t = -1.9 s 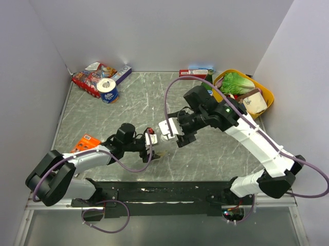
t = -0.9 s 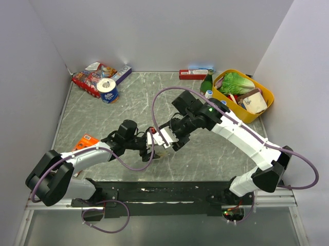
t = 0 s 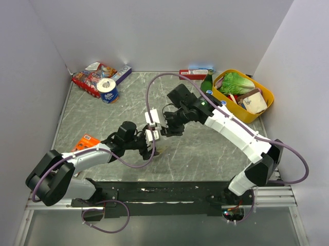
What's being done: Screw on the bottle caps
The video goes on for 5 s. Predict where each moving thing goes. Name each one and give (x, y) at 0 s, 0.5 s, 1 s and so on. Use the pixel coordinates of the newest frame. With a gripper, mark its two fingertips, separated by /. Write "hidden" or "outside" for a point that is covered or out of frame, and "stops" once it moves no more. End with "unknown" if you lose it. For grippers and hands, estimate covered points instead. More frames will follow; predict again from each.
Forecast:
clear bottle with white cap: (161, 142) (161, 138) (162, 138) (162, 143) (162, 145) (161, 145) (161, 137) (160, 128) (162, 137) (163, 142) (163, 142)
robot's left gripper: (156, 139)/(159, 153) (153, 135)/(159, 148) (155, 135)/(160, 148) (159, 138)/(162, 153) (159, 138)/(161, 154) (158, 139)/(160, 154) (151, 133)/(157, 147) (148, 128)/(156, 141) (155, 132)/(160, 146) (159, 136)/(161, 152) (159, 136)/(160, 152)
robot's right gripper: (167, 136)/(165, 128) (164, 130)/(165, 123) (175, 128)/(178, 110) (176, 139)/(168, 123) (174, 143)/(165, 130) (171, 139)/(165, 132) (164, 129)/(163, 123) (160, 119)/(163, 114) (176, 117)/(178, 104) (175, 135)/(167, 119) (174, 136)/(166, 126)

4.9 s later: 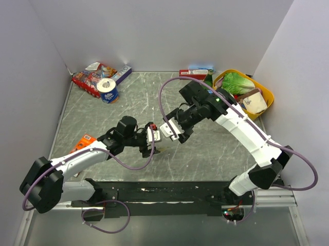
clear bottle with white cap: (163, 142) (163, 142) (160, 132) (160, 130) (163, 137) (164, 141) (163, 141) (163, 140) (163, 133) (163, 129) (162, 126)
robot's left gripper: (159, 136)/(160, 152) (159, 136)/(160, 152) (148, 125)/(155, 139) (145, 121)/(154, 133) (159, 134)/(160, 149) (159, 140)/(158, 154) (160, 139)/(158, 153) (160, 137)/(159, 152) (157, 134)/(161, 147) (157, 127)/(163, 140) (156, 127)/(163, 140)
robot's right gripper: (174, 136)/(166, 125) (172, 137)/(166, 130) (162, 124)/(161, 117) (163, 96)/(165, 93) (175, 128)/(171, 115) (180, 140)/(172, 128) (177, 138)/(169, 127) (172, 134)/(167, 127) (167, 124)/(165, 117) (163, 124)/(165, 111) (157, 114)/(158, 109)

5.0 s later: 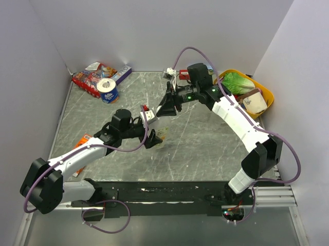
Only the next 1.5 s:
clear bottle with white cap: (162, 126) (169, 122) (171, 117) (171, 117)
robot's left gripper: (156, 128)/(162, 140) (148, 122)/(158, 133) (133, 119)/(146, 129) (131, 118)/(144, 127)
robot's right gripper: (157, 114)/(157, 109) (162, 109)/(165, 103) (164, 104)/(167, 99) (163, 107)/(170, 95)

